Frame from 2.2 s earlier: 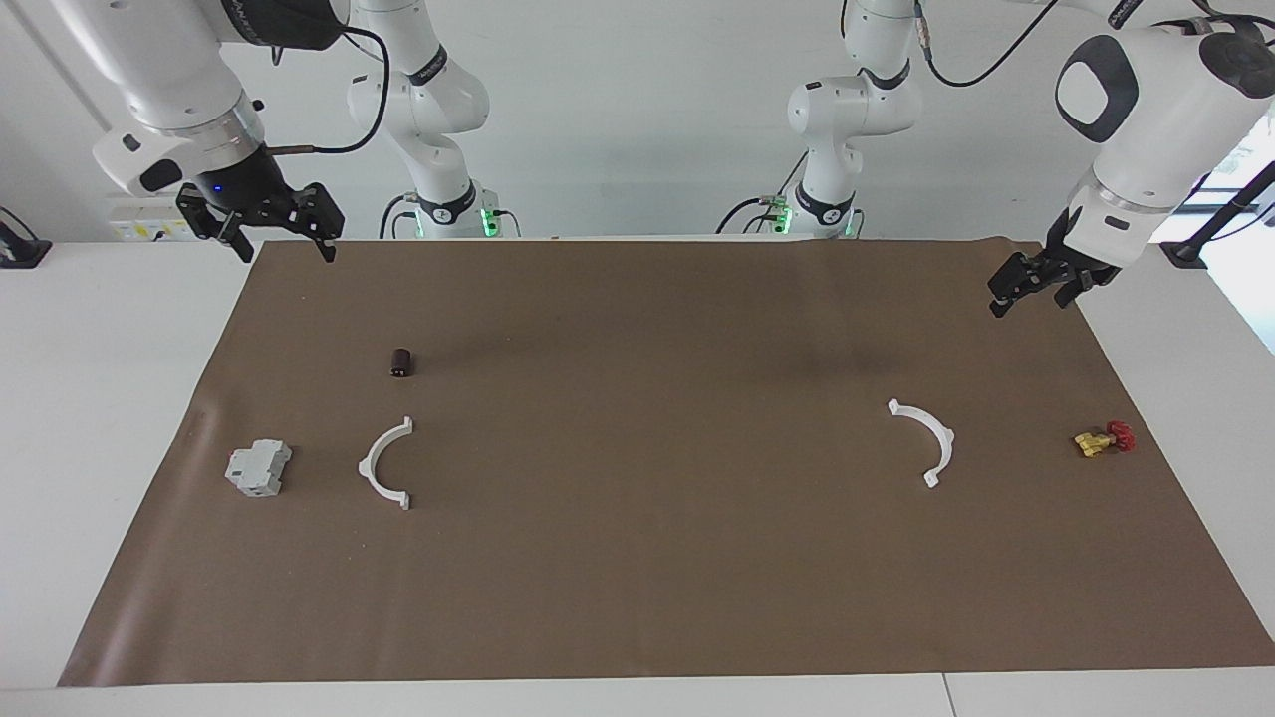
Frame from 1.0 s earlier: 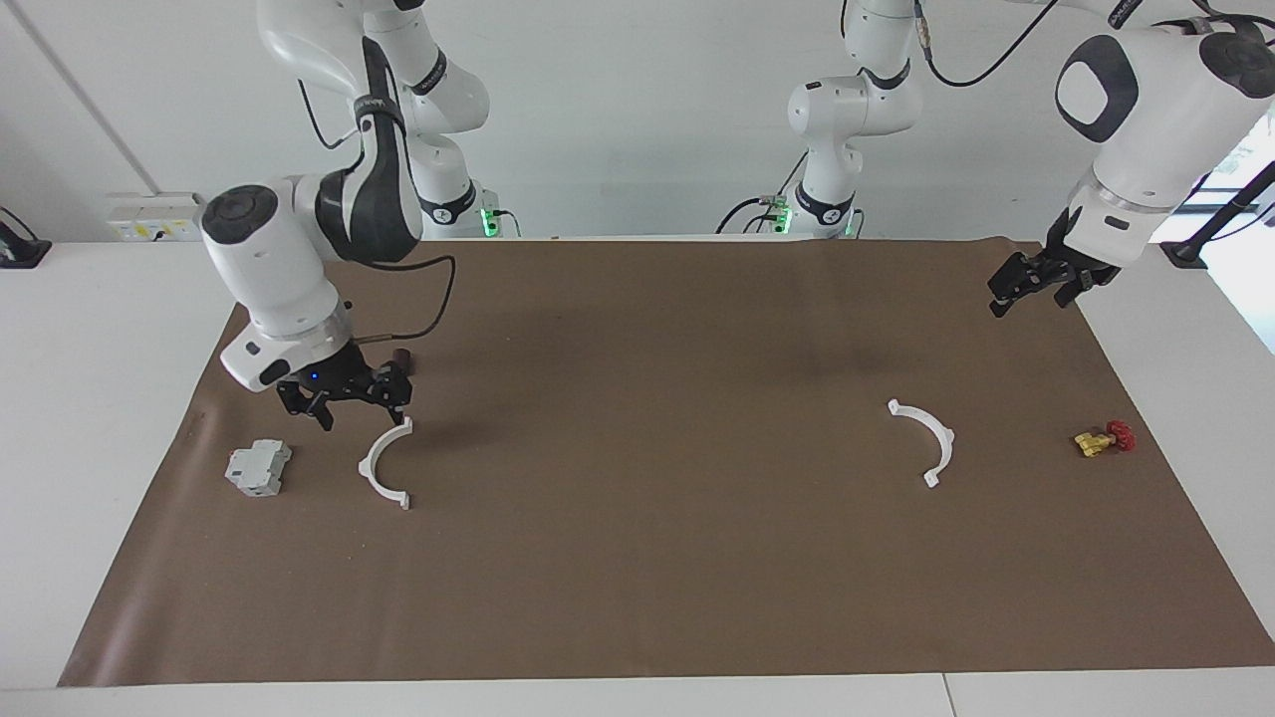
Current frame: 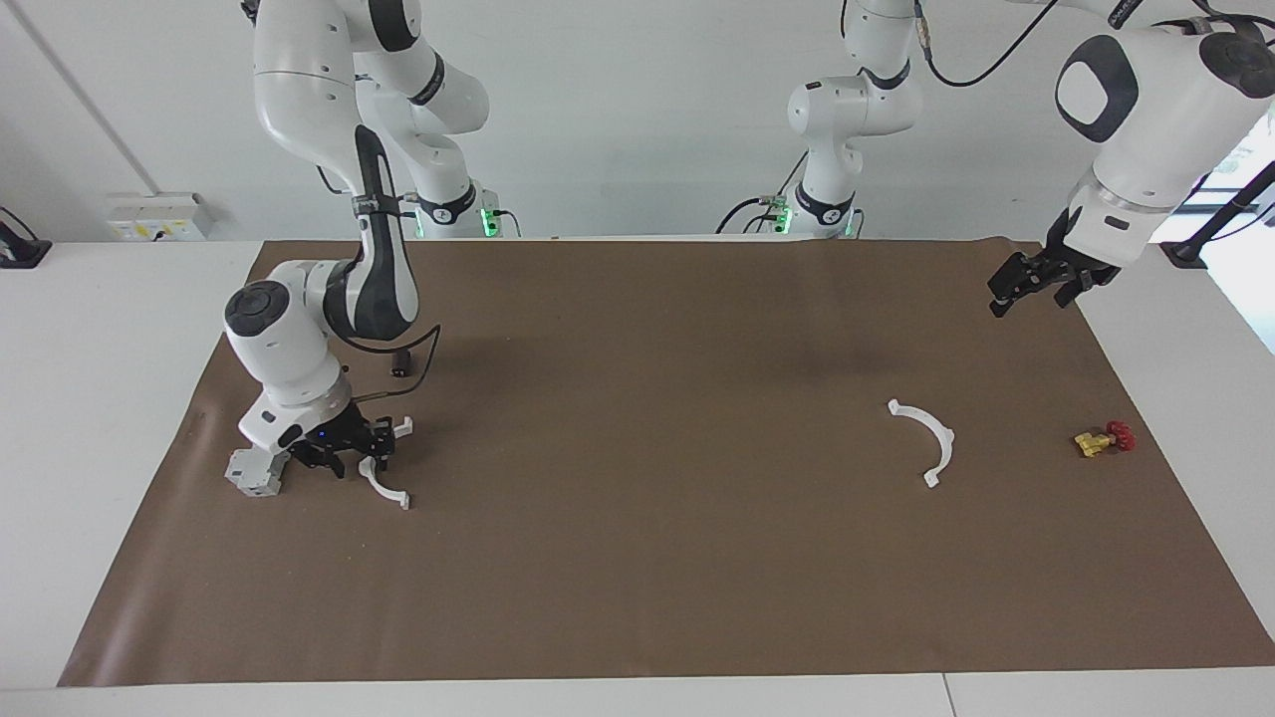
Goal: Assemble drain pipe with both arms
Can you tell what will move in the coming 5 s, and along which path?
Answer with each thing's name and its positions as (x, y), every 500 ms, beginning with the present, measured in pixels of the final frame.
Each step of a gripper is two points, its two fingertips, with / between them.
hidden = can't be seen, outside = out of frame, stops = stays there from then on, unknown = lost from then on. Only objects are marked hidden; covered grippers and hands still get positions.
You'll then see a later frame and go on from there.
white half-ring pipe clamp: (385, 462) (385, 462) (385, 462) (439, 449) (607, 414) (652, 418) (676, 425) (684, 430) stops
white half-ring pipe clamp: (926, 440) (926, 440) (926, 440) (926, 440) (926, 440) (929, 442) (929, 444) (918, 445) (861, 442) (771, 434) (735, 430)
robot's left gripper: (1001, 311)/(1061, 302) (1002, 319)/(1062, 309) (970, 388)/(1026, 379) (942, 442)/(994, 434) (926, 443)/(972, 436) (942, 444)/(956, 440) (950, 442)/(961, 439) (946, 446)/(958, 444) (878, 447)/(890, 446) (768, 435)/(780, 433) (747, 434)/(759, 432)
robot's right gripper: (340, 473)/(381, 467) (346, 474)/(378, 469) (355, 474)/(374, 471) (386, 471)/(399, 468) (580, 419)/(594, 417) (652, 428)/(664, 426) (654, 436)/(665, 434) (661, 440)/(673, 438) (619, 443)/(672, 435) (417, 354)/(486, 357) (290, 251)/(364, 253)

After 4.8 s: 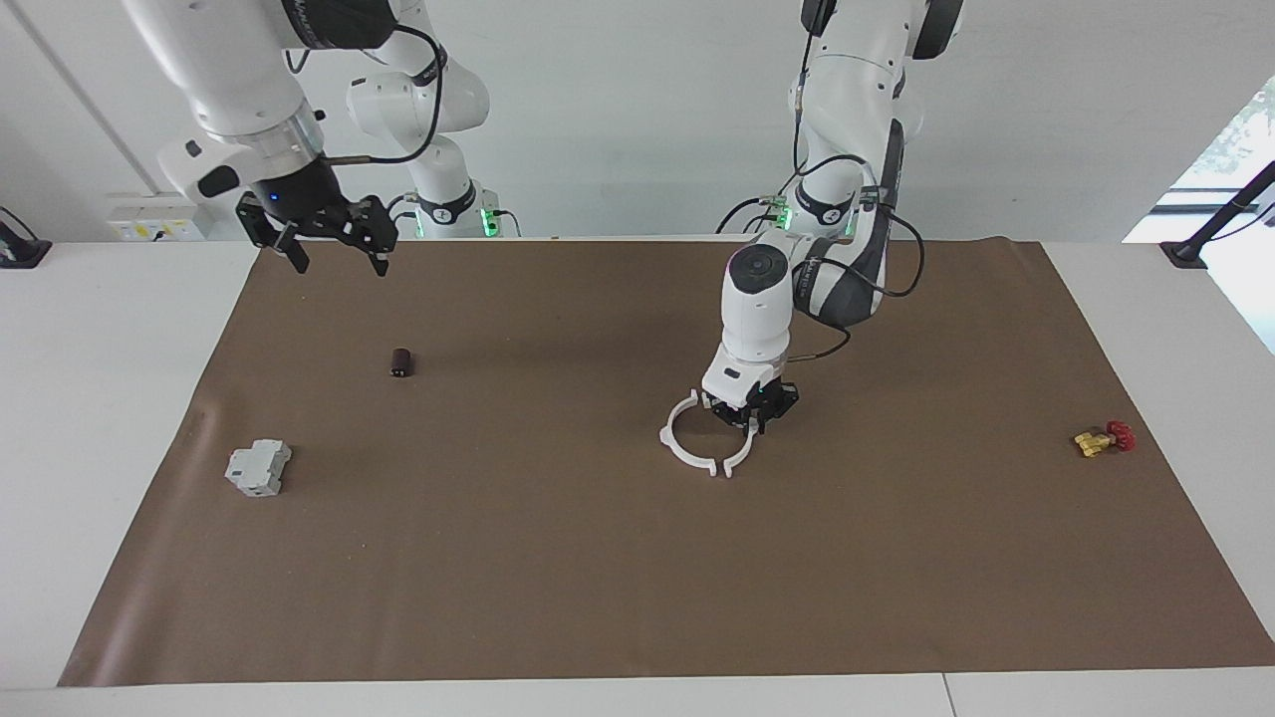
robot's left gripper: (747, 434)/(759, 432) (746, 434)/(758, 432) (744, 433)/(756, 432) (740, 432)/(752, 430) (733, 431)/(747, 429) (708, 428)/(760, 421) (784, 435)/(839, 423) (881, 390)/(938, 383) (950, 340)/(1011, 333) (974, 315)/(1036, 311) (989, 314)/(1050, 310)
robot's right gripper: (305, 266)/(379, 269) (308, 264)/(379, 264) (290, 264)/(363, 265) (283, 265)/(355, 265) stops

